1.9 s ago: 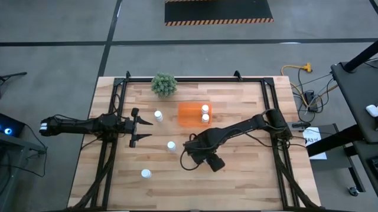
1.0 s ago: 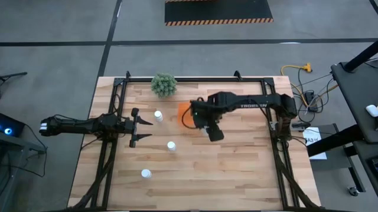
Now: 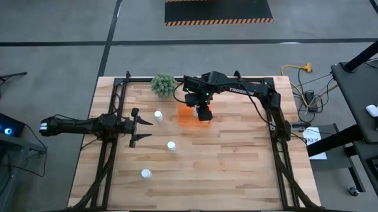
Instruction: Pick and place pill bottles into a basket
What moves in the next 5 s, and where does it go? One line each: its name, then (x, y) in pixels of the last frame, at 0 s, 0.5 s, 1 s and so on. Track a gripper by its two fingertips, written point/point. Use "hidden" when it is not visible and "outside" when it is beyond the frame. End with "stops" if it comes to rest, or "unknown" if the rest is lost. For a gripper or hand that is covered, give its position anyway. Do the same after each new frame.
robot's right gripper: (198, 112)/(198, 107) (198, 115)/(197, 110) (198, 119)/(197, 114) (198, 120)/(197, 116) (197, 121)/(196, 114) (193, 120)/(191, 112) (188, 130)/(185, 122) (188, 136)/(183, 128) (178, 146)/(173, 138) (174, 149)/(170, 141) (169, 149)/(166, 140)

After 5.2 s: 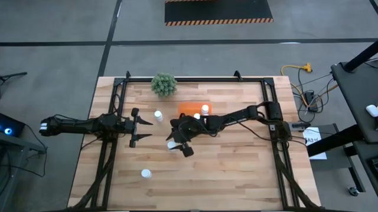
white pill bottle: (171, 147) (171, 147) (171, 147) (171, 147) (171, 147) (171, 147) (171, 146) (171, 146) (171, 143) (176, 130) (186, 117)
robot's right gripper: (169, 149)/(166, 140) (170, 147)/(168, 139) (171, 147)/(169, 139) (172, 148)/(169, 139) (172, 148)/(169, 139) (172, 149)/(169, 138) (171, 152)/(167, 141) (170, 150)/(168, 142) (169, 145)/(167, 140) (174, 133)/(173, 127) (184, 117)/(185, 112)

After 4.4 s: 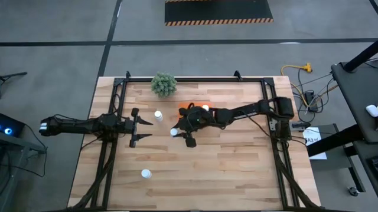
white pill bottle: (174, 133) (185, 118) (190, 112) (194, 107) (196, 107) (196, 107) (196, 109) stops
robot's right gripper: (173, 135)/(172, 130) (183, 120)/(183, 115) (188, 110)/(188, 105) (191, 108)/(192, 104) (193, 108)/(194, 103) (193, 108)/(194, 104) (193, 108)/(195, 102) (193, 108)/(195, 102) (187, 108)/(188, 101) (176, 110)/(176, 102) (166, 113)/(166, 106)

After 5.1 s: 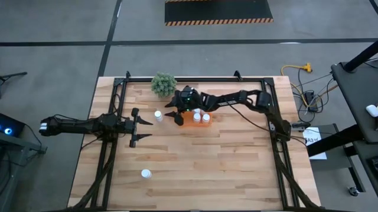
robot's right gripper: (164, 114)/(165, 107) (162, 116)/(162, 109) (160, 116)/(161, 109) (160, 116)/(161, 109) (162, 122)/(162, 115) (165, 126)/(165, 118) (183, 127)/(182, 119) (206, 123)/(206, 115) (217, 121)/(217, 112) (218, 122)/(217, 113) (230, 120)/(229, 111)

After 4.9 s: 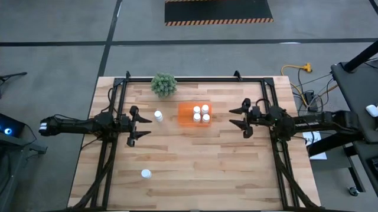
robot's left gripper: (152, 122)/(151, 131) (152, 123)/(152, 131) (154, 124)/(153, 132) (154, 124)/(153, 132) (153, 129)/(150, 137) (146, 145)/(138, 153) (167, 157)/(159, 165) (166, 162)/(164, 171) (145, 168)/(150, 175) stops
robot's right gripper: (228, 119)/(228, 111) (233, 121)/(233, 112) (238, 122)/(238, 114) (239, 118)/(240, 110) stops

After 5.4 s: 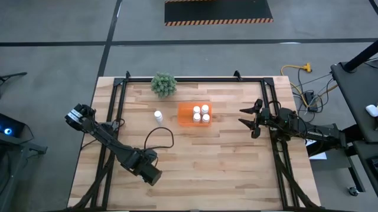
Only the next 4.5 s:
robot's left gripper: (144, 169)/(150, 175) (145, 171)/(150, 178) (144, 171)/(150, 178) (144, 171)/(150, 178) (145, 173)/(148, 177) (146, 171)/(149, 176) (154, 158)/(157, 163) (162, 136)/(165, 141) (166, 119)/(168, 123) (174, 109)/(175, 114)

